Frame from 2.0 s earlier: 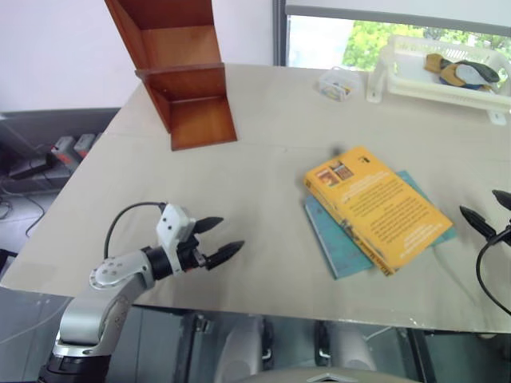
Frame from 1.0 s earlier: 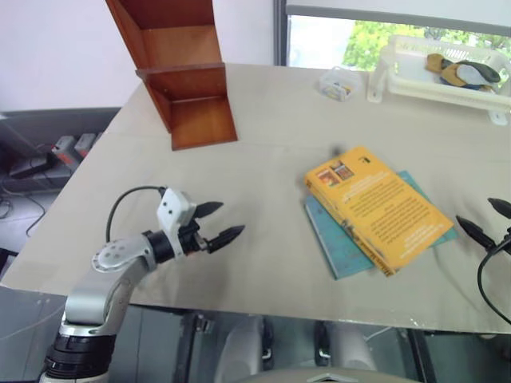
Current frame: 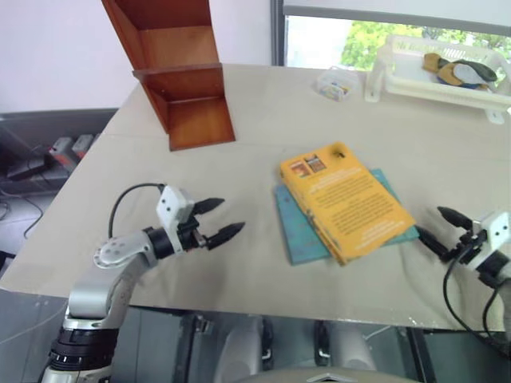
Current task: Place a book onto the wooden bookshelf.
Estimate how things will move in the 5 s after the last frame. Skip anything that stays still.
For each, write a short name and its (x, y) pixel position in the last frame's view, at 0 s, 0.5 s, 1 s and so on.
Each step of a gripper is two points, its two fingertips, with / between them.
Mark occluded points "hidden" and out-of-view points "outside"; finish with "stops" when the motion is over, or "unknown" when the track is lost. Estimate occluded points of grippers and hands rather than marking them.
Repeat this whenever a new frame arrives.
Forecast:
yellow paperback book: (344, 199) (320, 197) (315, 196) (311, 197) (297, 198) (278, 198) (267, 197) (269, 197) (269, 197) stops
teal book: (341, 213) (318, 212) (313, 212) (313, 212) (312, 212) (309, 211) (307, 211) (309, 211) (309, 211) stops
left gripper: (224, 199)/(245, 223) (222, 193)/(241, 216) (217, 195)/(230, 221) (210, 197)/(221, 228) (207, 197)/(220, 228) (204, 198)/(219, 228) (201, 197)/(215, 223) (205, 183)/(214, 193) (228, 175)/(227, 185) (238, 186)/(238, 199) (248, 196)/(249, 213)
right gripper: (414, 225)/(438, 207) (384, 221)/(404, 201) (377, 201)/(401, 180) (361, 195)/(384, 172) (337, 199)/(355, 171) (315, 201)/(328, 170) (312, 201)/(325, 168) (352, 205)/(368, 171) (377, 213)/(395, 177) (384, 233)/(395, 194) (391, 253)/(395, 211)

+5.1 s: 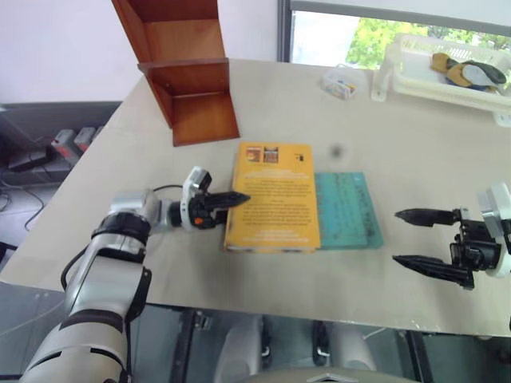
yellow paperback book: (274, 196) (273, 179) (272, 174) (280, 197) (280, 204) (276, 182) (288, 128) (308, 82) (290, 54) (264, 42) (267, 28)
teal book: (314, 210) (311, 196) (310, 193) (322, 214) (323, 219) stops
left gripper: (250, 198)/(251, 215) (249, 192)/(249, 205) (249, 192)/(249, 205) (256, 212)/(254, 224) (254, 215)/(252, 226) (252, 200)/(250, 212) (264, 156)/(259, 164) (269, 114)/(262, 103) (253, 67)/(252, 53) (238, 45)/(238, 31) (243, 34)/(243, 20)
right gripper: (392, 257)/(394, 215) (392, 255)/(394, 212) (392, 255)/(394, 212) (393, 254)/(396, 212) (393, 255)/(396, 212) (394, 251)/(398, 209) (406, 227)/(410, 188) (418, 206)/(420, 172) (439, 172)/(437, 144) (442, 160)/(434, 132) (441, 162)/(435, 134)

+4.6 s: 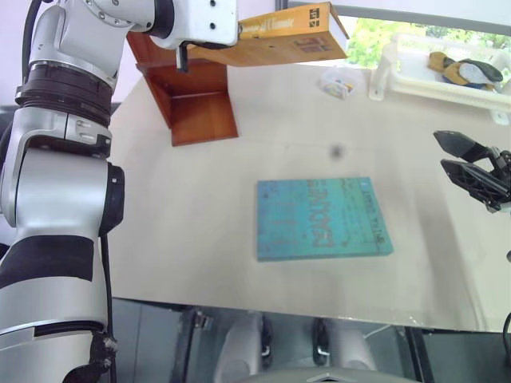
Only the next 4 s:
yellow paperback book: (266, 41) (267, 25) (268, 10) (222, 25) (191, 40) (198, 48) (207, 53) (204, 55) (205, 59)
left gripper: (240, 43)/(240, 30) (244, 31)/(244, 18) (248, 19)/(248, 6) (217, 32)/(217, 18) (193, 44)/(193, 28) (192, 50)/(191, 26) (198, 65)/(196, 22) (233, 73)/(216, 24) (242, 146)/(219, 117)
right gripper: (441, 161)/(434, 133) (441, 163)/(435, 134) (441, 164)/(436, 135) (440, 164)/(436, 136) (439, 164)/(435, 135) (439, 162)/(436, 134) (438, 162)/(436, 133) (439, 169)/(438, 141) (444, 196)/(448, 172)

